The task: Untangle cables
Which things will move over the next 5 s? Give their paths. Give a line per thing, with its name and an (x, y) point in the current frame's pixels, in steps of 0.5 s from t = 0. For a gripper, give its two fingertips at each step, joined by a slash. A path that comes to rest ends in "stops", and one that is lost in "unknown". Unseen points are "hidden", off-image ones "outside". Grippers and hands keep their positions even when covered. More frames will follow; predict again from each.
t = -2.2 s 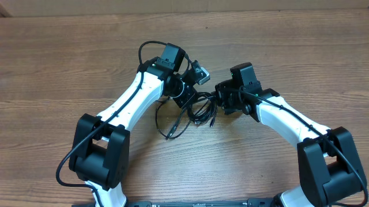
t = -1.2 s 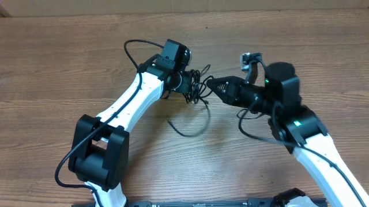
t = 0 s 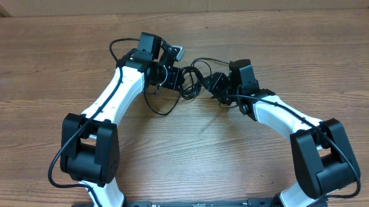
black cable with black plugs: (176, 90) (178, 93) (182, 95) (192, 85) (201, 89) (209, 100) (212, 103) (213, 103) (207, 97) (202, 86) (137, 79)
thin black USB cable: (199, 75) (203, 78) (208, 82) (217, 95) (222, 104) (224, 111) (225, 114) (225, 114) (220, 112) (217, 111) (240, 108)
black cable with silver plugs: (191, 83) (195, 85) (200, 88) (209, 90) (214, 97) (218, 105) (219, 108) (219, 109) (213, 104) (209, 99) (236, 104)
robot's left gripper: (183, 81)/(183, 81) (189, 84)/(189, 84) (195, 85)/(195, 85) (158, 61)/(158, 61) (158, 61)/(170, 65) (169, 69)/(192, 76) (169, 74)/(191, 77) (188, 94)/(194, 95) (191, 80)/(191, 80) (208, 66)/(208, 66) (110, 33)/(110, 33)
robot's right gripper: (204, 82)/(211, 89) (210, 77)/(211, 80) (215, 87)/(215, 87) (243, 111)/(243, 111) (248, 98)/(248, 98) (243, 120)/(243, 121) (239, 103)/(257, 111) (234, 101)/(255, 111) (214, 92)/(235, 100) (194, 83)/(213, 92) (242, 96)/(262, 113)

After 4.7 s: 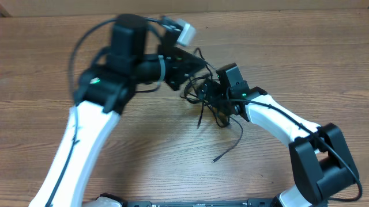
black cable with black plugs: (202, 83) (104, 77) (54, 70) (26, 54) (21, 52) (35, 63) (49, 73) (44, 75) stops
thin black USB cable: (218, 112) (251, 106) (268, 102) (270, 102) (269, 102) (269, 103) (269, 103) (271, 109) (277, 117) (280, 122) (280, 122)
black cable with silver plugs: (209, 99) (250, 107) (268, 111) (267, 112) (266, 113) (266, 113) (266, 113) (267, 120) (271, 131) (273, 138) (273, 138)
robot's left gripper: (199, 61)/(199, 61) (83, 32)/(83, 32) (6, 20)/(6, 20) outside (5, 26)/(5, 26) (59, 53)/(76, 39) (42, 52)/(61, 33) (86, 23)/(108, 13) (139, 22)/(165, 25) (190, 37)/(213, 55) (249, 81)/(250, 111)
robot's right gripper: (201, 92)/(219, 104) (268, 98)/(288, 116) (302, 109)/(319, 131) (290, 109)/(305, 132) (289, 107)/(304, 130) (289, 107)/(304, 130) (290, 103)/(304, 125) (279, 111)/(293, 134) (303, 123)/(318, 151) (304, 111)/(323, 137) (330, 99)/(347, 131)

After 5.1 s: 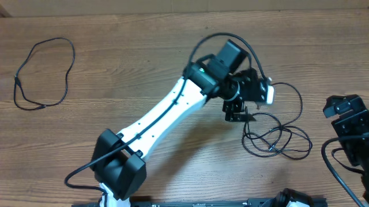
thin black USB cable: (280, 122) (280, 122) (280, 120) (277, 113) (207, 40) (167, 25) (134, 24) (109, 25) (119, 32) (130, 40) (134, 43)
black cable with silver plugs: (273, 138) (273, 138) (272, 136) (268, 124) (206, 49) (179, 61) (161, 94) (147, 121) (147, 121) (147, 121) (133, 120)
robot's left gripper: (259, 88)/(254, 119) (294, 111)/(283, 132) (303, 135)/(295, 147) (285, 100)/(285, 101) outside (229, 9)/(229, 9) outside (125, 0)/(125, 0) (111, 39)/(135, 38) (105, 79)/(131, 67) (124, 121)/(146, 104)
robot's right gripper: (332, 101)/(349, 133) (338, 98)/(355, 131) (333, 101)/(351, 134) (332, 102)/(350, 135) (316, 103)/(328, 136) (292, 98)/(303, 128) (293, 98)/(308, 126) (294, 97)/(308, 124) (294, 96)/(308, 123) (294, 96)/(308, 124) (295, 100)/(312, 126)

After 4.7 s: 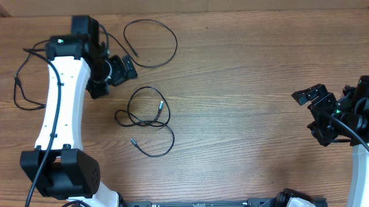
black cable with silver plugs: (147, 121) (124, 120) (101, 120) (79, 121) (90, 119) stops
robot's left gripper: (111, 94)/(137, 79) (137, 126)/(148, 117) (106, 113)/(106, 113) (58, 108)/(58, 108) (78, 112)/(79, 112) (74, 138)/(99, 121) (56, 118)/(87, 98) (72, 170)/(104, 151) (76, 154)/(110, 145) (89, 129)/(121, 124) (101, 125)/(129, 123)

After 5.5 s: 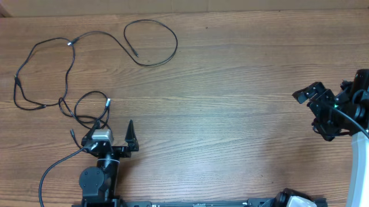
robot's right gripper: (295, 96)/(313, 122) (295, 96)/(313, 122) (295, 96)/(313, 122) (295, 97)/(313, 123) (277, 103)/(298, 118) (292, 110)/(316, 115) (287, 101)/(310, 107) (281, 109)/(302, 113) (282, 110)/(303, 118) (276, 112)/(300, 117) (274, 112)/(300, 117)

